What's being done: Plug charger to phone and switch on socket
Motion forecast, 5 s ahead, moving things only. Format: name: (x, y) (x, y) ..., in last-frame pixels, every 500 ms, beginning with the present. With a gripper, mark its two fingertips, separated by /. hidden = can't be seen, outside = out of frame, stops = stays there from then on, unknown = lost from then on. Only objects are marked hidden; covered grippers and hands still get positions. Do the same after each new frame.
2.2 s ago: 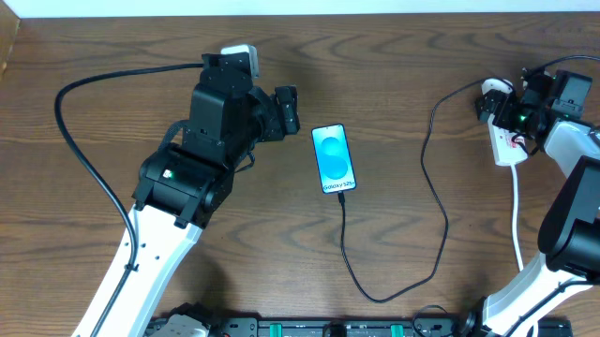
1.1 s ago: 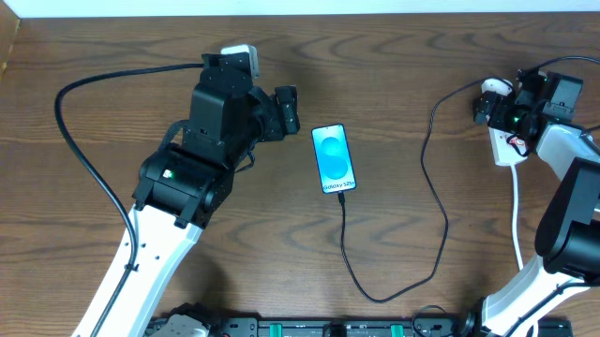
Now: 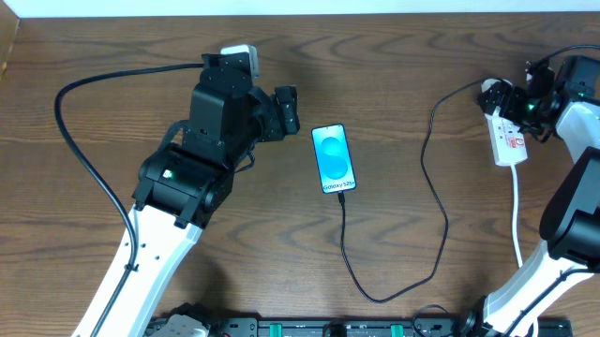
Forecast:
robot's right gripper: (474, 100)/(506, 116) (486, 91)/(517, 106) (486, 102)/(518, 118) (475, 107)/(507, 120) (489, 112)/(521, 127) (478, 106)/(508, 120) (478, 105)/(508, 120) (487, 104)/(516, 120) (483, 103)/(513, 118) (480, 104)/(512, 119) (477, 97)/(507, 112)

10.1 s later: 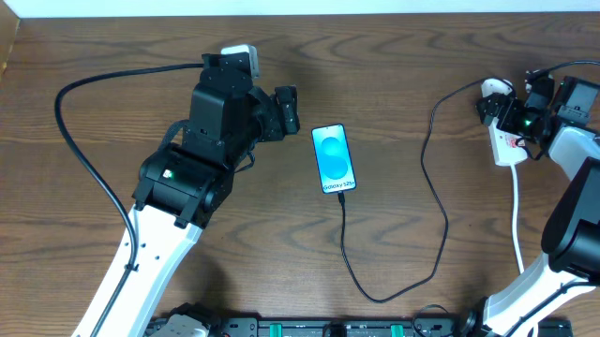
robot's right gripper: (469, 109)/(501, 121) (468, 109)/(502, 121) (474, 103)/(506, 116) (477, 98)/(507, 113) (478, 98)/(509, 113) (478, 102)/(509, 117) (478, 105)/(511, 119) (477, 106)/(509, 120) (475, 107)/(505, 121) (475, 107)/(506, 120) (483, 104)/(519, 118)

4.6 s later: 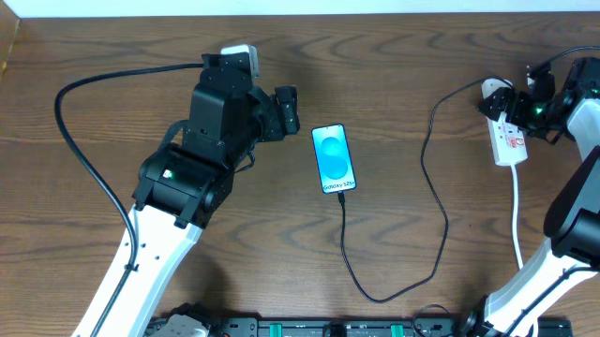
robot's right gripper: (476, 106)/(506, 120) (486, 104)/(523, 117) (484, 102)/(520, 115) (477, 107)/(512, 121) (476, 104)/(510, 118) (476, 104)/(509, 118) (473, 104)/(506, 117) (473, 106)/(507, 120) (529, 79)/(575, 100) (548, 74)/(598, 98) (548, 75)/(598, 98)

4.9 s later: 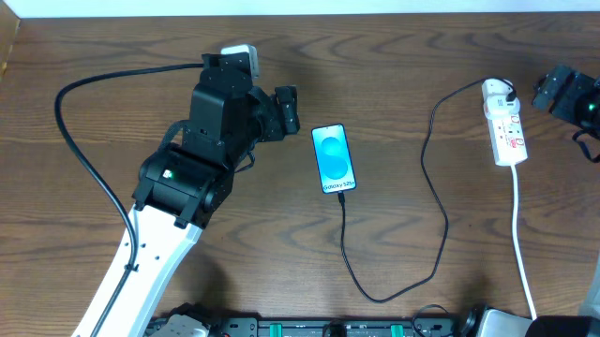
robot's left gripper: (248, 93)/(295, 90) (248, 93)/(295, 90) (242, 121)/(289, 119) (236, 153)/(279, 153) (218, 165)/(259, 169) (207, 174)/(254, 185) (198, 187)/(243, 195) (171, 190)/(217, 188) (166, 192)/(211, 188) stops

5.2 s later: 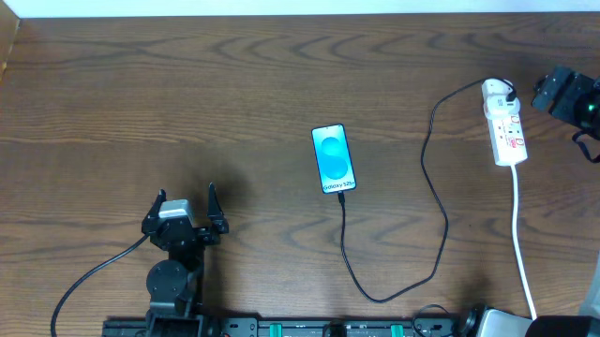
robot's right gripper: (547, 76)/(598, 99) (547, 76)/(598, 99) (547, 76)/(598, 99) (551, 74)/outside (515, 115)/(556, 138) (494, 157)/(540, 168) (474, 181)/(527, 189) (474, 183)/(528, 190) (468, 184)/(525, 188) (469, 185)/(526, 187) (462, 185)/(519, 186)

